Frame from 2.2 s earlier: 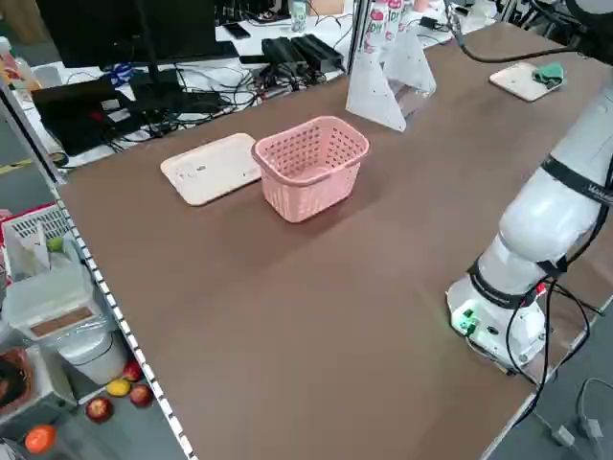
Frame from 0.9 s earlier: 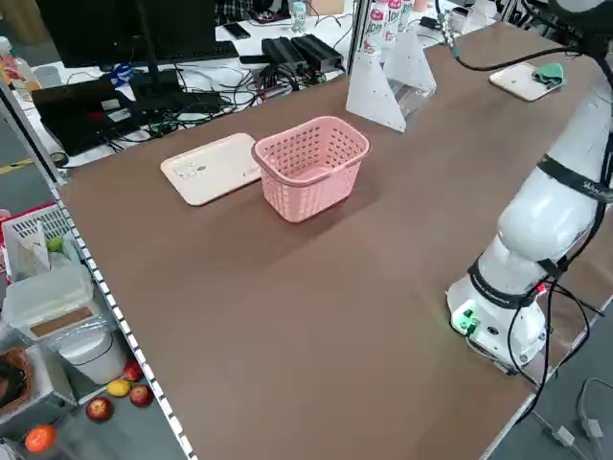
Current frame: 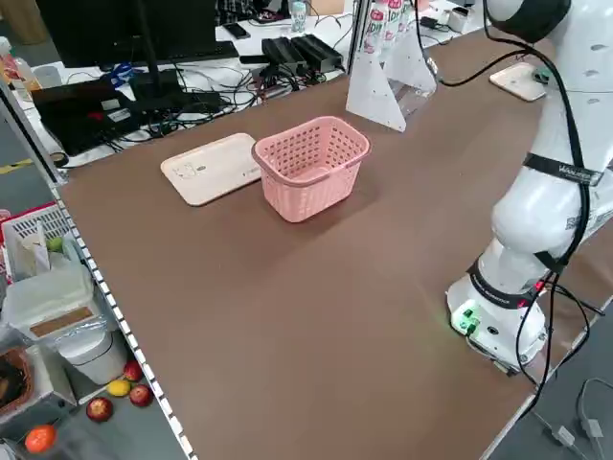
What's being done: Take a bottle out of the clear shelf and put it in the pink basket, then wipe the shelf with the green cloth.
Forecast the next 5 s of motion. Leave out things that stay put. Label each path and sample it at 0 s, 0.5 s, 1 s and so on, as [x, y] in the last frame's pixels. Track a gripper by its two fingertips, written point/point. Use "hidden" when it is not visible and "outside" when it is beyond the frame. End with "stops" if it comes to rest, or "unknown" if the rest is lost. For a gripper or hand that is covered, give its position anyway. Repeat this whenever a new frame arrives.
white bottle with pink cap: [374, 30] [374, 30] [374, 30] [374, 30] [374, 30] [375, 29] [379, 24] [382, 20] [379, 20] [366, 27] [345, 60]
green cloth: [549, 74] [549, 74] [549, 74] [549, 74] hidden hidden hidden hidden [545, 48] [537, 27] hidden
right gripper: [561, 50]/[573, 56] [556, 57]/[568, 64] [550, 65]/[562, 72] [550, 68]/[558, 73] [550, 69]/[555, 72] [550, 67]/[553, 70] [549, 57]/[552, 60] [548, 47]/[551, 50] [544, 32]/[547, 35] [535, 9]/[538, 11] outside

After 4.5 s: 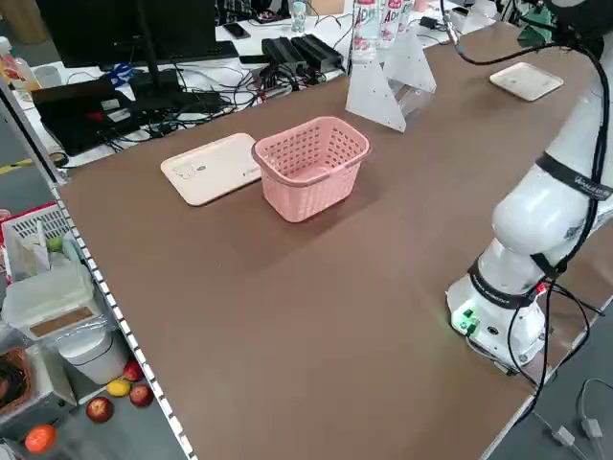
white bottle with pink cap: [366, 27] [345, 60] [323, 93] [306, 122] [303, 134] [306, 146] [309, 157] [309, 162] stops
green cloth: [537, 27] hidden hidden hidden hidden hidden [453, 37] [448, 40] [439, 44] [432, 49] [426, 52]
left gripper: outside outside outside [300, 86]/[320, 85] [294, 101]/[314, 100] [296, 114]/[315, 112] [297, 127]/[317, 125] [296, 132]/[316, 130] [294, 132]/[314, 130] [291, 130]/[314, 128] [287, 124]/[318, 121]
right gripper: [535, 9]/[538, 11] outside outside outside outside outside [449, 20]/[451, 23] [444, 23]/[446, 26] [435, 28]/[437, 31] [428, 32]/[430, 35] [423, 36]/[425, 39]

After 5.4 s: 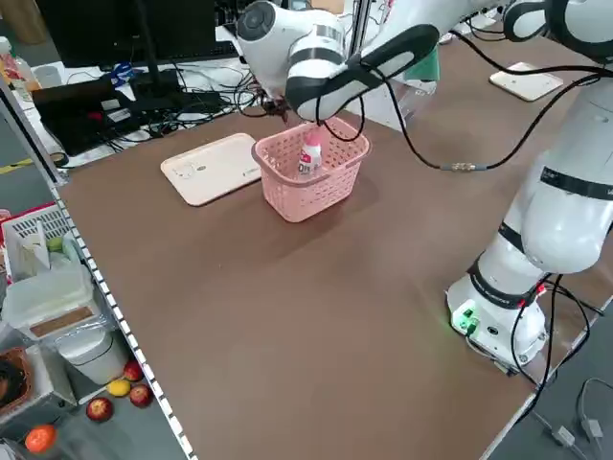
green cloth: [421, 56] [419, 56] [416, 56] [414, 54] [413, 51] [411, 49] [410, 46] [409, 45] [408, 48] [407, 52] [405, 55]
left gripper: [284, 119]/[322, 116] [285, 77]/[323, 77] [285, 36]/[324, 38] outside outside outside outside outside outside outside outside
right gripper: [419, 39]/[420, 42] [416, 40]/[417, 43] [412, 41]/[414, 45] [409, 38]/[411, 42] [406, 34]/[408, 38] [405, 29]/[406, 33] [405, 23]/[407, 27] [406, 19]/[408, 23] [404, 24]/[406, 28] [403, 29]/[405, 33] [401, 34]/[403, 37]

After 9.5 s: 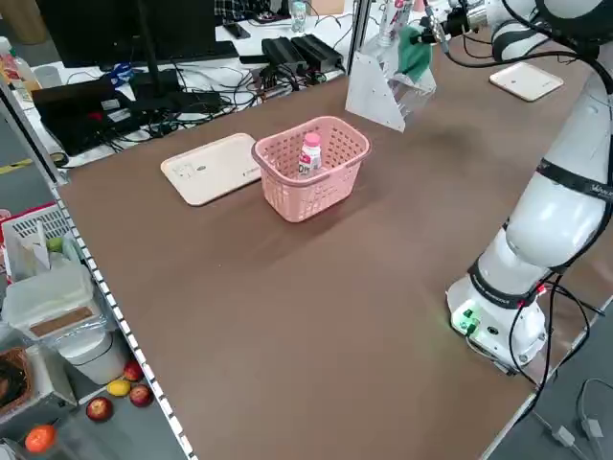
green cloth: [413, 54] [409, 56] [406, 57] [407, 57] [412, 52] [418, 48] [425, 48] [435, 59] [442, 69] [432, 73] [422, 77]
right gripper: [410, 38]/[412, 42] [407, 38]/[409, 41] [404, 37]/[406, 41] [405, 35]/[407, 39] [411, 33]/[413, 37] [417, 28]/[419, 32] [424, 26]/[426, 30] [434, 37]/[436, 41] [439, 47]/[441, 51] [429, 51]/[431, 55] [419, 56]/[420, 59]

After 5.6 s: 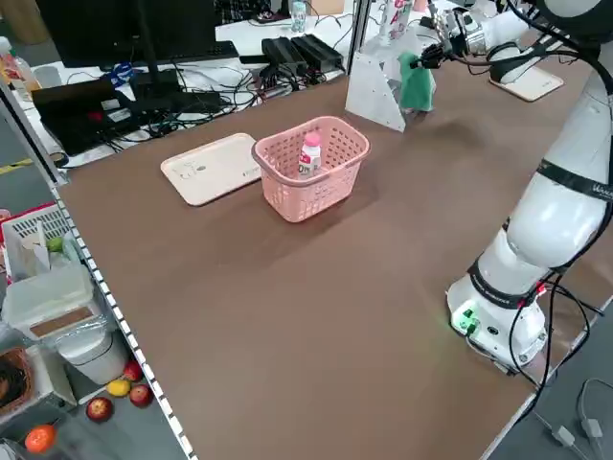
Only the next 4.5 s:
right gripper: [410, 63]/[412, 67] [405, 66]/[406, 70] [402, 66]/[404, 70] [405, 61]/[407, 64] [405, 61]/[406, 65] [401, 69]/[402, 73] [397, 68]/[398, 72] [399, 61]/[401, 65] [401, 55]/[403, 59] [402, 51]/[404, 55]

